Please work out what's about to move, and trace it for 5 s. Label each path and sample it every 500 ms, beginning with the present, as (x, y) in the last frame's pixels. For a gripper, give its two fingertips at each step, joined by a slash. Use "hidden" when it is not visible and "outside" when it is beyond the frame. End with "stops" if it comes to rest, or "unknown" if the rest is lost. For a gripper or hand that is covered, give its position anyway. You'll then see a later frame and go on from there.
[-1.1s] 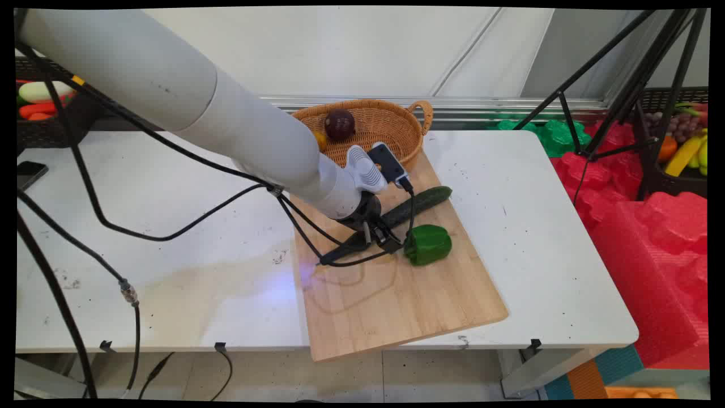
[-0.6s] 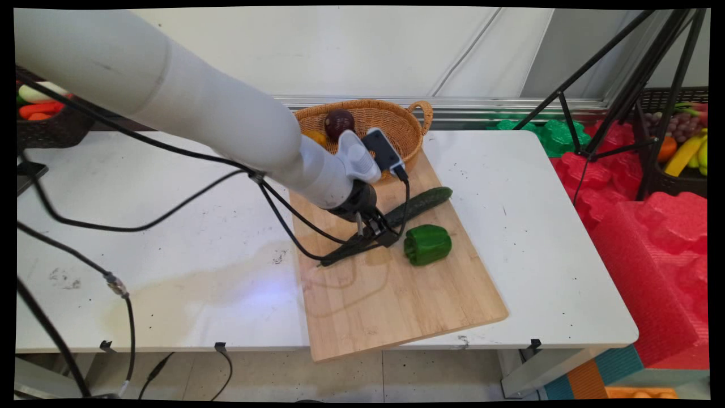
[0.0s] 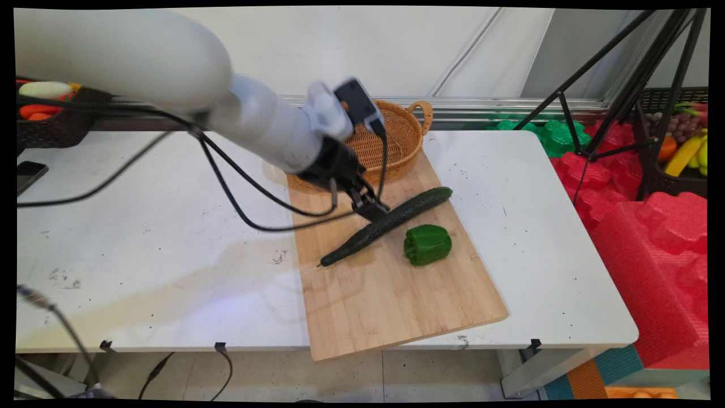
yellow potato: hidden (309, 144) (309, 144) (309, 144) (309, 144) (309, 144) (310, 141) (314, 130) (330, 126) (348, 171) (361, 232)
black robot gripper: (369, 195)/(381, 218) (345, 141)/(356, 160) (322, 109)/(331, 125) (306, 110)/(315, 124) (301, 125)/(310, 140) (303, 135)/(312, 152) (307, 135)/(316, 153) (313, 124)/(320, 141) (327, 122)/(332, 142) (340, 166)/(341, 192) (349, 225)/(347, 257)

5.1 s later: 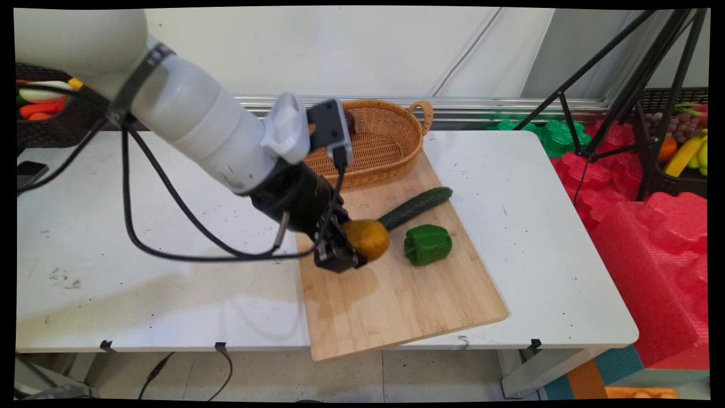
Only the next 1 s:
yellow potato: (362, 240) (368, 264) (370, 274)
black robot gripper: (350, 232)/(348, 265) (357, 256)/(357, 288) (360, 267)/(361, 297)

